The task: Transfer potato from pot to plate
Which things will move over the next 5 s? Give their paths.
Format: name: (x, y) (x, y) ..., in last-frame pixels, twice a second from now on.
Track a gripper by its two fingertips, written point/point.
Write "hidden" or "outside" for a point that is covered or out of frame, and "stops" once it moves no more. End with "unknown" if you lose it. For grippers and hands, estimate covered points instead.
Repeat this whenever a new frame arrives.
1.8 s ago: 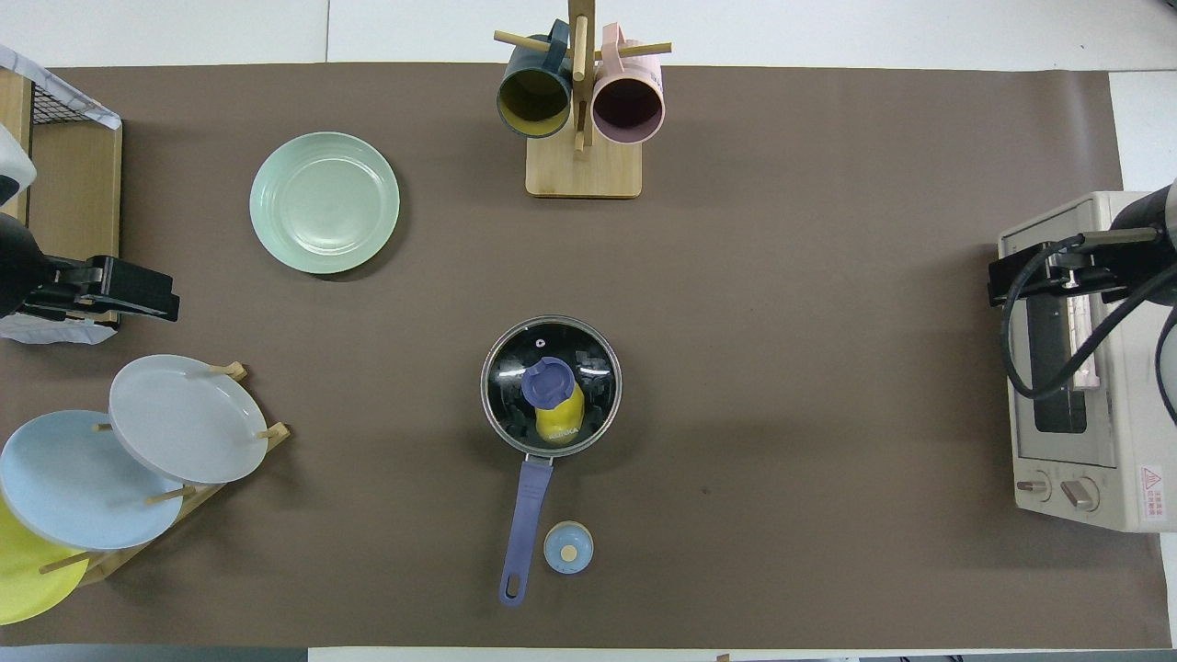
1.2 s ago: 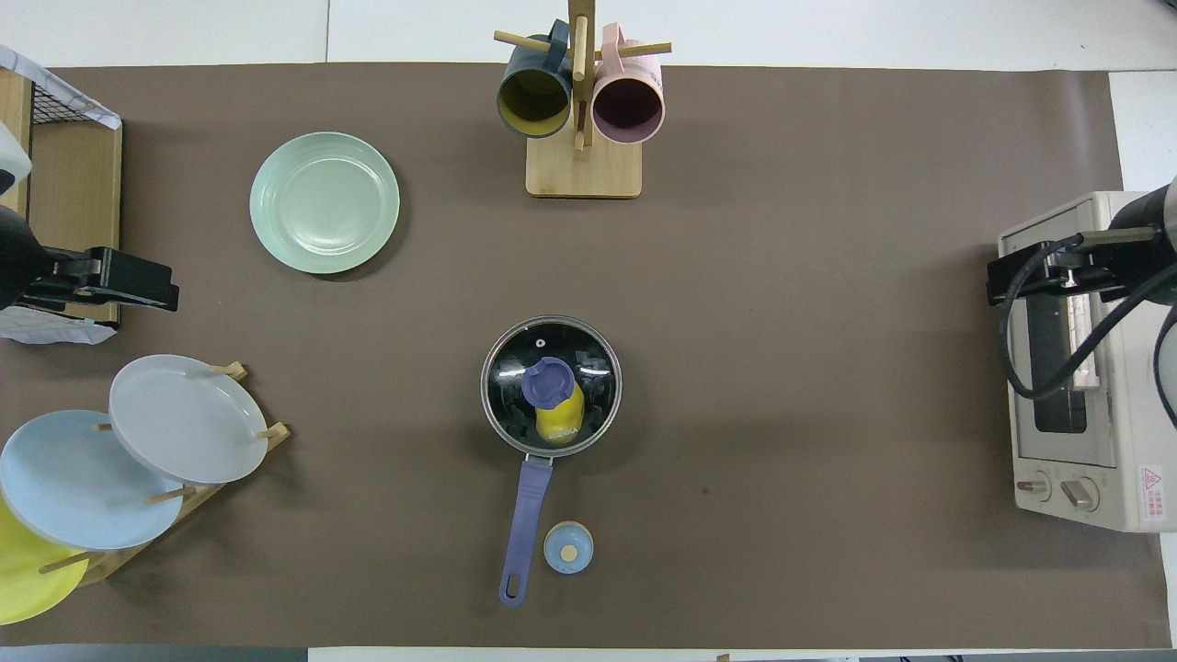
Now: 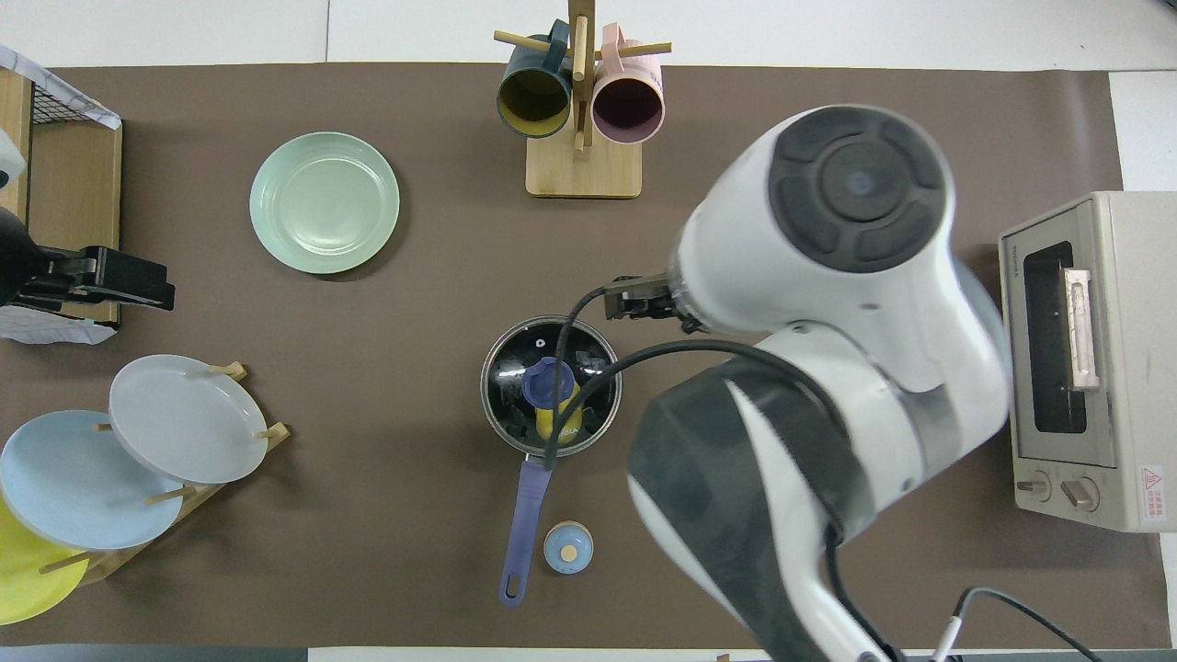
glass lid with blue knob: (550, 384) hidden hidden hidden (550, 384) (552, 381) (578, 352) (698, 294) (841, 271) (876, 296) (881, 313)
robot's left gripper: (161, 295)/(56, 296) (166, 298)/(61, 299) (197, 291)/(94, 289) (208, 255)/(106, 252) (207, 259)/(106, 257) (202, 260)/(101, 259) (206, 265)/(106, 263) (220, 274)/(120, 271) (436, 329)/(344, 321) (541, 359)/(466, 350) (558, 363)/(488, 354)
robot's right gripper: (735, 297)/(643, 306) (615, 323)/(531, 332) (579, 352)/(504, 367) (582, 362)/(509, 377) (581, 365)/(511, 380) (571, 367)/(522, 378) (584, 340)/(533, 350) (715, 254)/(663, 265) (875, 244)/(826, 257) (914, 281)/(870, 294) (910, 293)/(864, 305)

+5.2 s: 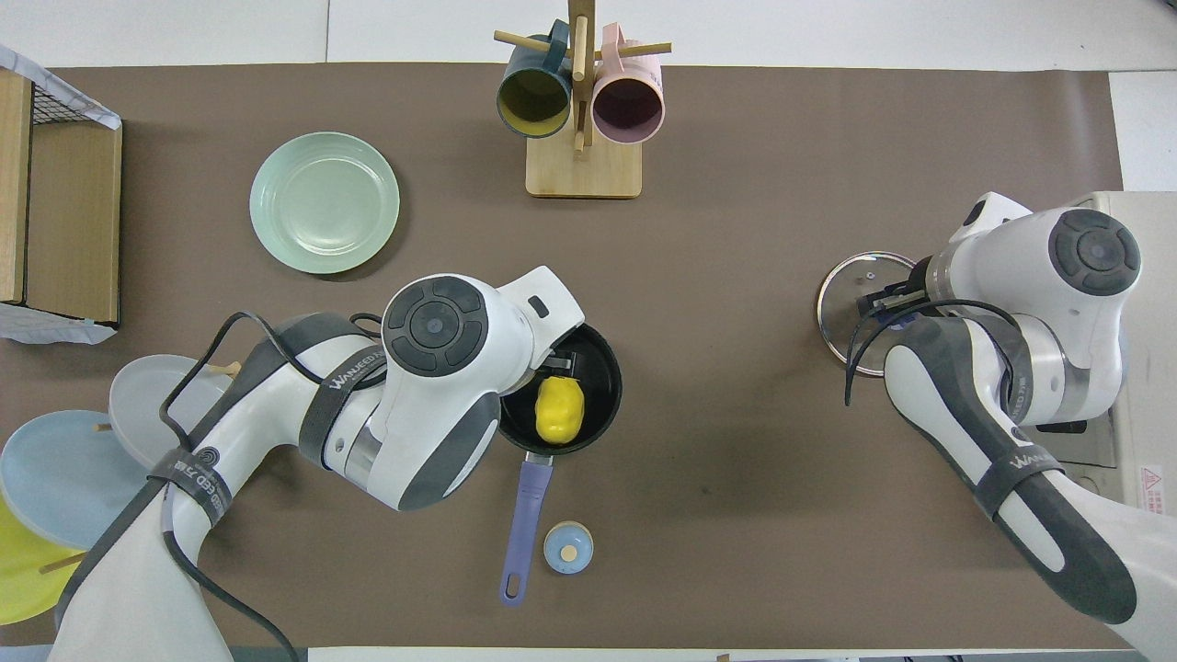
yellow potato: (559, 408) (559, 408) (559, 408) (559, 408) (559, 408) (558, 407) (524, 375) (434, 295) (361, 222) (308, 175) (311, 180)
robot's left gripper: (559, 368)/(489, 360) (570, 385)/(501, 379) (580, 396)/(512, 391) (591, 402)/(524, 397) (581, 402)/(536, 399) (577, 401)/(536, 398) (544, 359)/(496, 360) (374, 212)/(324, 217) (327, 154)/(287, 156) (320, 162)/(281, 161) (326, 169)/(278, 166)
robot's right gripper: (917, 284)/(857, 300) (980, 249)/(901, 263) (1069, 287)/(972, 297) (1103, 304)/(1001, 312) (1110, 306)/(1008, 311) (1135, 305)/(1030, 308) (1135, 307)/(1030, 309) stops

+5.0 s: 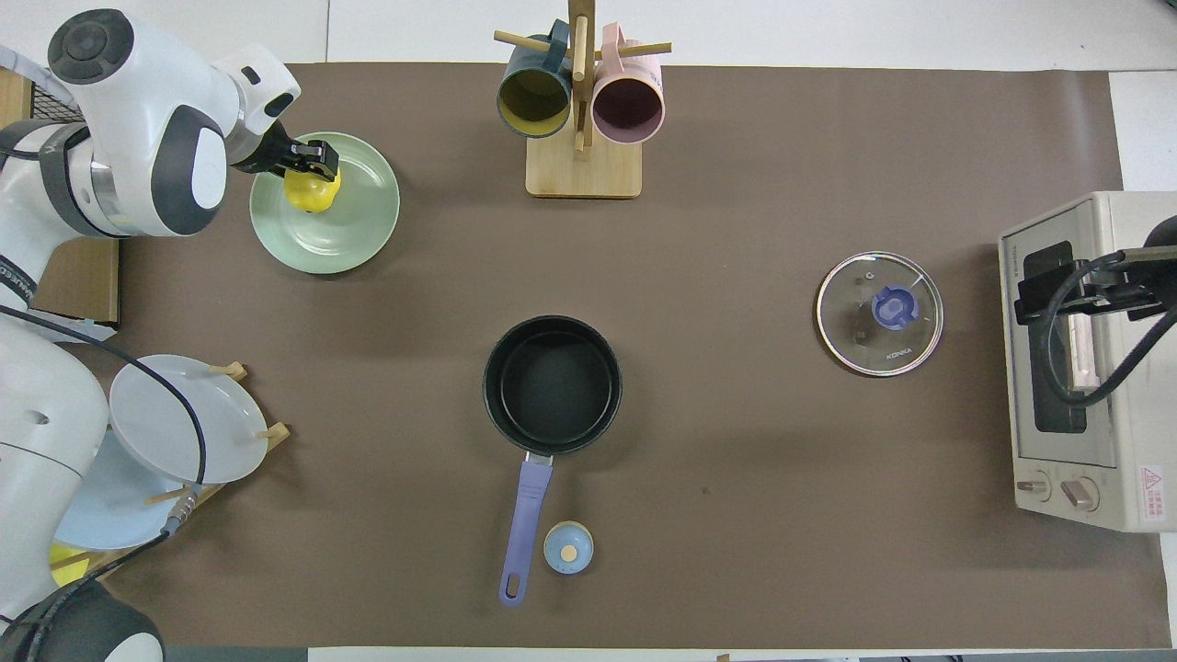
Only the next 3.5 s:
robot's left gripper: (326, 169)/(275, 165) (262, 145)/(183, 139) (147, 229)/(42, 221) (131, 324)/(21, 316) (129, 326)/(17, 323) (132, 320)/(21, 321) (136, 319)/(24, 319) (137, 305)/(26, 305)

